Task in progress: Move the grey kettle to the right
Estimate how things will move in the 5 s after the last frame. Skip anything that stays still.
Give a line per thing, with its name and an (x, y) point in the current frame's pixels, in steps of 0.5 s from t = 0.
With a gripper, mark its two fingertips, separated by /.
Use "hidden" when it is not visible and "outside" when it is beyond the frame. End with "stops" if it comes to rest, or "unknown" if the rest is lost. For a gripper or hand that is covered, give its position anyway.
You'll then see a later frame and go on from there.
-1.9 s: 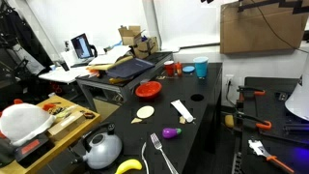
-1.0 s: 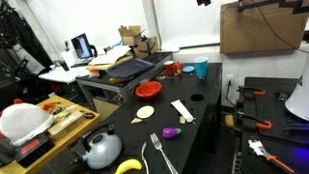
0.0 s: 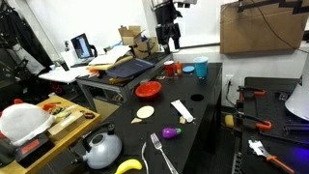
gripper: (176, 50)/(168, 54) (161, 64)/(152, 70) (141, 74)/(136, 80) (131, 84)/(129, 88) (126, 91)/(126, 94) (117, 103)/(119, 107) (111, 113)/(115, 118) (107, 115)/(112, 121) (110, 119)/(115, 123) (113, 118)/(118, 122) (115, 123)/(118, 124)

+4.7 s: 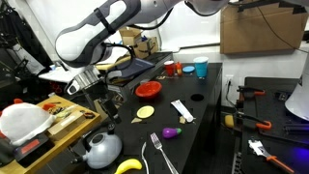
grey kettle: (101, 147) (100, 148) (100, 149) (100, 149) (100, 149) (96, 148) (92, 144) (94, 132) (98, 115) (102, 99) (110, 89)
gripper: (114, 120)/(119, 122) (115, 124)/(118, 125) (112, 121)/(117, 124) (110, 120)/(115, 124) (110, 123)/(113, 128) (107, 128)/(108, 130) (105, 127)/(105, 129) (108, 116)/(108, 117) (110, 103)/(110, 104) (113, 89)/(112, 90) (119, 80)/(118, 81)

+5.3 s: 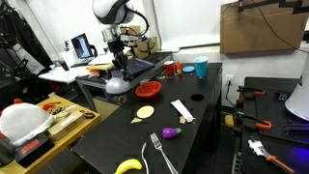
grey kettle: (117, 83) (131, 73) (143, 67) (154, 66) (163, 65) (170, 63) (174, 58) (174, 52) (175, 46) (176, 42) (176, 41)
gripper: (126, 75)/(125, 75) (140, 64)/(138, 65) (151, 59)/(149, 59) (161, 58)/(159, 59) (168, 57)/(165, 58) (175, 57)/(172, 57) (178, 53)/(175, 53) (178, 46)/(175, 47) (177, 40)/(175, 41) (178, 36)/(176, 36) (177, 36)/(175, 36)

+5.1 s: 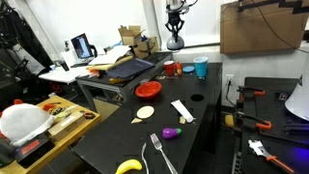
grey kettle: (175, 42) (174, 42) (174, 43) (173, 45) (173, 47) (173, 47) (174, 47) (175, 47) (176, 48) (176, 50) (176, 52)
gripper: (177, 37)/(175, 37) (178, 37)/(175, 37) (176, 38)/(174, 38) (174, 41)/(171, 42) (174, 44)/(172, 44) (174, 44)/(172, 44) (175, 45)/(173, 46) (177, 45)/(175, 45) (178, 45)/(176, 45) (177, 46)/(175, 46) (179, 51)/(177, 52)

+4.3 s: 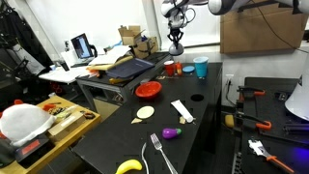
grey kettle: (176, 48) (176, 51) (177, 54) (177, 56) (178, 56) (178, 57) (177, 60) stops
gripper: (177, 45)/(175, 45) (178, 49)/(176, 49) (179, 52)/(177, 53) (178, 53)/(176, 54) (179, 53)/(177, 53) (179, 52)/(177, 53) (182, 51)/(175, 53) (182, 47)/(172, 49) (181, 38)/(171, 41) (175, 32)/(166, 34) (166, 30)/(158, 31)

